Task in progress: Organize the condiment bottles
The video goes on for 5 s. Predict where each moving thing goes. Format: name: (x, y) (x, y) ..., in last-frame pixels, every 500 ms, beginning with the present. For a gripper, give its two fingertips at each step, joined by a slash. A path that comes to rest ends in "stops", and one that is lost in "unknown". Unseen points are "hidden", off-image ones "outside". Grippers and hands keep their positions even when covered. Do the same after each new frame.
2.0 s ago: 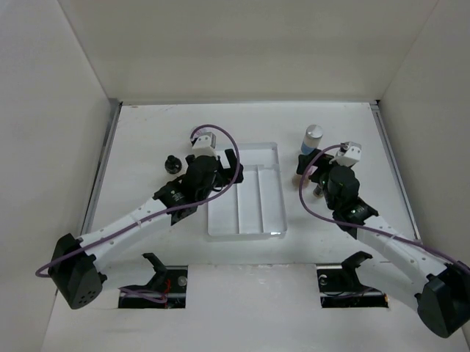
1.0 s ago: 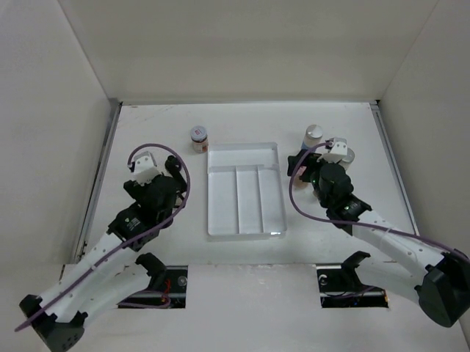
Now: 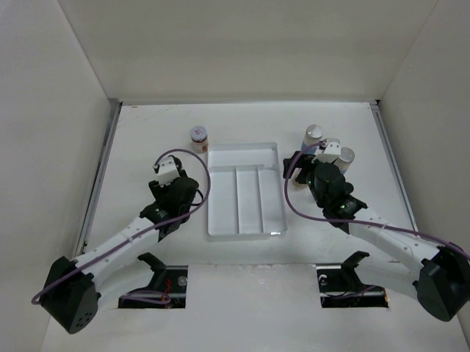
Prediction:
pink-capped spice bottle: (301, 176) (301, 176) (301, 176) (301, 176) (301, 176) (301, 176) (300, 169) (264, 132) (249, 150) stops
robot's left gripper: (165, 190)/(181, 185) (200, 159)/(217, 156) (213, 145)/(227, 142) (208, 156)/(233, 152) (210, 184)/(235, 182) (212, 187)/(235, 186) (212, 186)/(235, 184) (209, 186)/(232, 184) stops
robot's right gripper: (284, 159)/(307, 161) (284, 159)/(307, 161) (284, 160)/(306, 162) (285, 159)/(309, 162) (296, 160)/(319, 163) (294, 160)/(314, 162) (299, 158)/(312, 160) (259, 117)/(272, 118) (245, 136)/(257, 136) (240, 143)/(261, 143) (305, 119)/(329, 127)

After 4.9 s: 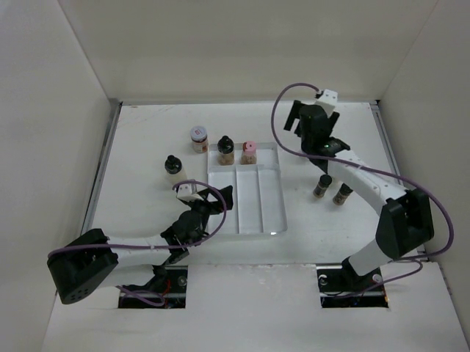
silver-capped blue-label bottle: hidden (311, 140) (305, 137) (271, 141) stops
robot's left gripper: (208, 188)/(231, 185) (209, 189)/(232, 187) (209, 190)/(232, 187) (209, 190)/(232, 187) (208, 189)/(230, 187) (203, 167)/(224, 162) (159, 170)/(180, 158) (166, 165)/(184, 156) (168, 165)/(183, 158) (209, 168)/(225, 167) (215, 168)/(232, 167)
robot's right gripper: (293, 118)/(317, 125) (303, 129)/(326, 135) (299, 126)/(316, 129) (267, 128)/(283, 129) (258, 131)/(281, 132) (293, 141)/(296, 141) (271, 163)/(291, 163) (270, 162)/(290, 162) (272, 161)/(292, 162) (276, 160)/(297, 162) (275, 161)/(297, 162)

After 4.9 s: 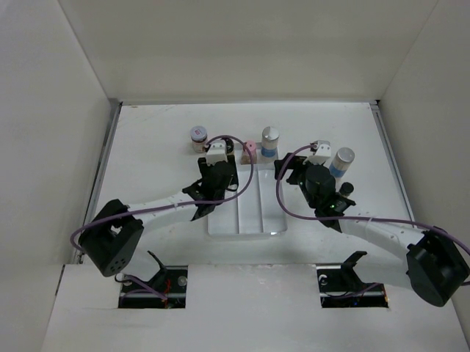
short white-lidded jar: (199, 139) hidden (199, 139) (199, 139) hidden hidden hidden (223, 205) stops
silver-capped blue-label bottle: (341, 164) (341, 164) (341, 164) (341, 164) (341, 164) (341, 164) (341, 164) (341, 164) (341, 164) (338, 155) (276, 163)
robot's left gripper: (215, 169)/(231, 168) (199, 158)/(225, 153) (187, 120)/(210, 111) (189, 137)/(207, 130) (184, 144)/(198, 138) (180, 169)/(197, 165) (213, 199)/(230, 202) (210, 199)/(235, 203) (203, 187)/(228, 187) (192, 187)/(216, 184) (186, 188)/(209, 182)
robot's right gripper: (276, 161)/(297, 162) (275, 161)/(297, 163) (276, 161)/(297, 163) (276, 161)/(298, 163) (276, 161)/(298, 163) (278, 158)/(300, 160) (306, 153)/(316, 156) (336, 151)/(359, 163) (333, 149)/(356, 159) (338, 146)/(355, 153) (265, 150)/(282, 149)

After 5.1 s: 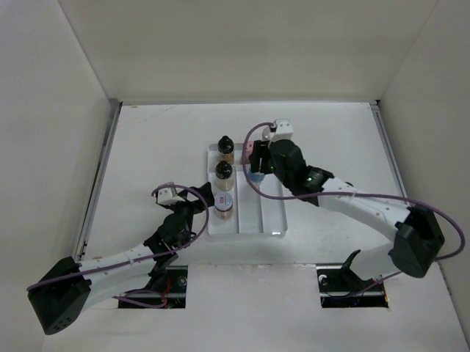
small dark pepper shaker: hidden hidden hidden (322, 186) (322, 186) (276, 175) hidden (246, 197) stops
robot's right gripper: (251, 155)/(268, 153) (241, 156)/(257, 153) (268, 149)/(291, 148) (314, 169)/(336, 176) (318, 176)/(329, 179) (272, 168)/(284, 167) (242, 188)/(253, 185) (245, 185)/(270, 182) (335, 171)/(359, 185) (338, 184)/(351, 192) (303, 167)/(315, 170)

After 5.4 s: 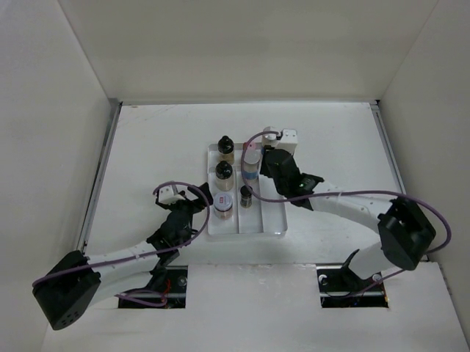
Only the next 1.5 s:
robot's right gripper: (265, 158)/(277, 159) (263, 167)/(274, 167) (261, 166)/(280, 166) (278, 156)/(303, 160)

